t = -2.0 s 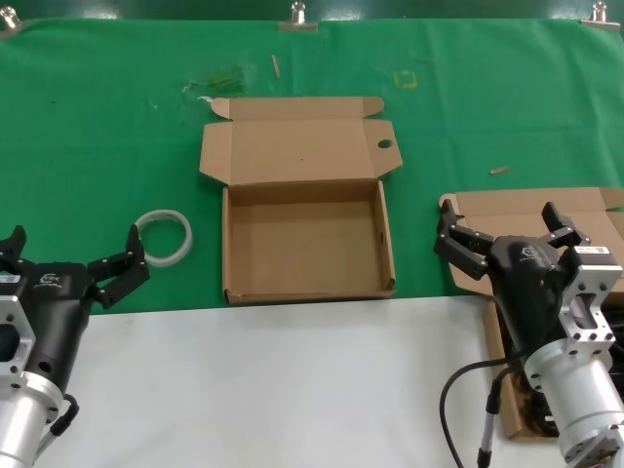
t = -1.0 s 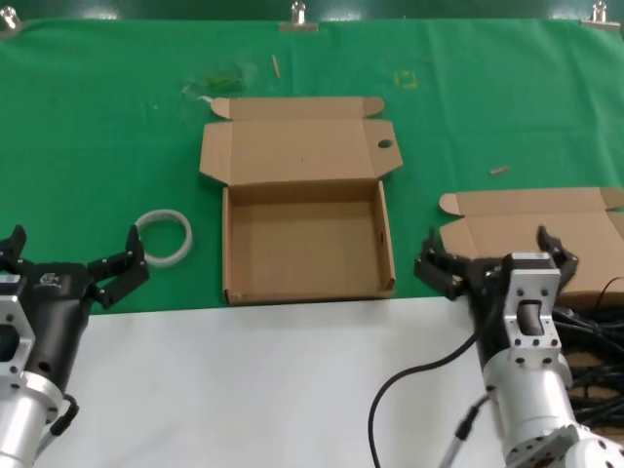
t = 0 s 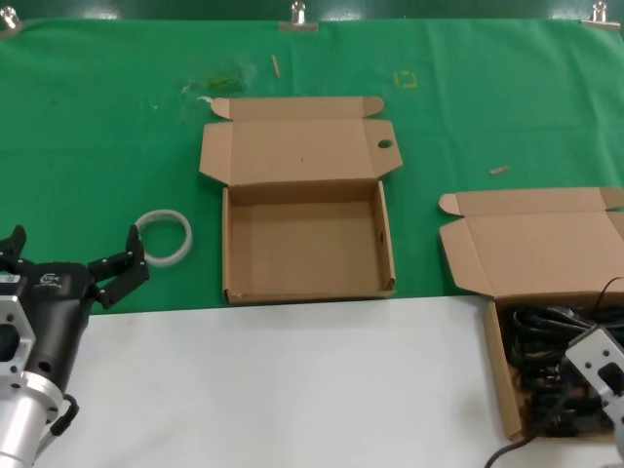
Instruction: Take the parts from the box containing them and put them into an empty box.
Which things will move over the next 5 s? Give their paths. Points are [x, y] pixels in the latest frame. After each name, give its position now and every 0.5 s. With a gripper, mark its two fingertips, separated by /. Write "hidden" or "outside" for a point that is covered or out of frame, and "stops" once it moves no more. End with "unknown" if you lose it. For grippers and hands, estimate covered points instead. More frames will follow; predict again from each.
bundled black power cord: [572, 327] [572, 327] [572, 327] [572, 327] [572, 327] [573, 324] [574, 317] [573, 312] [572, 320] stops
robot's right gripper: [591, 389]/outside [598, 366]/outside [588, 356]/outside [586, 360]/outside [595, 354]/outside [597, 341]/outside [600, 331]/[616, 310] [603, 322]/[608, 316] [607, 288]/[612, 283] [592, 282]/[596, 278] [585, 310]/[596, 298]

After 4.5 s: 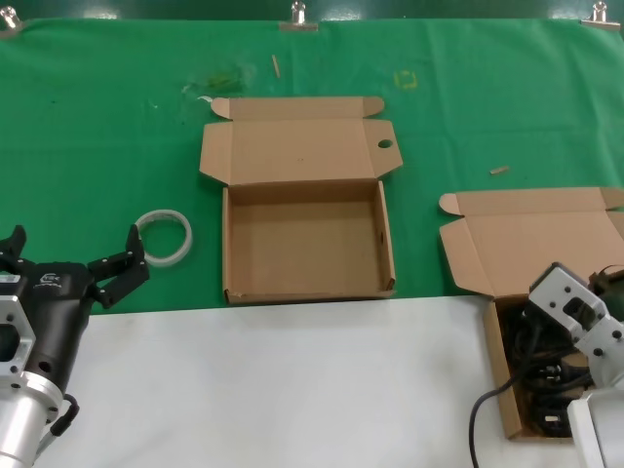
bundled black power cord: [572, 322] [572, 323] [571, 324] [571, 326] [570, 328] [570, 326] [570, 322] [569, 314] [566, 293] [504, 242] [412, 199]
robot's right gripper: [592, 282]/[596, 278] [585, 310]/[596, 298] [567, 316]/[591, 288] [559, 346]/[606, 292] [559, 362]/[610, 303] [563, 355]/[602, 309] [568, 336]/[590, 311] [572, 326]/[584, 313] [580, 297]/[588, 289] [514, 241]/[519, 237] [410, 185]/[414, 180]

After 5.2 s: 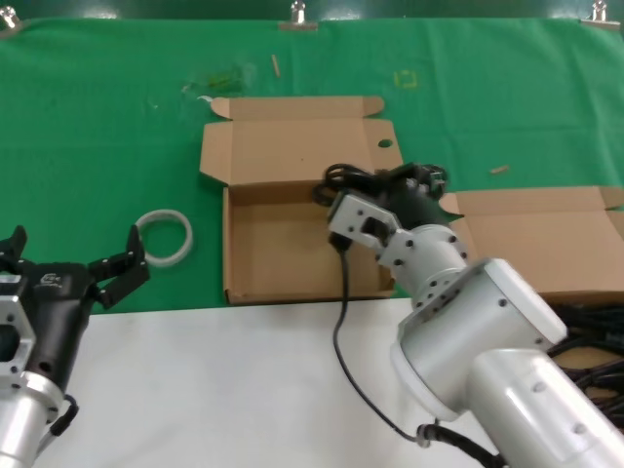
bundled black power cord: [377, 186] [306, 203] [290, 216] [297, 222] [293, 231] stops
robot's right gripper: [374, 181]/[377, 176] [299, 195]/[301, 190] [287, 210]/[290, 205] [298, 211]/[300, 206] [292, 225]/[308, 194] [292, 222]/[335, 171] [310, 206]/[386, 157] [346, 192]/[440, 159] [393, 188]/[492, 174] [443, 199]/[542, 199] [454, 204]/[552, 206]

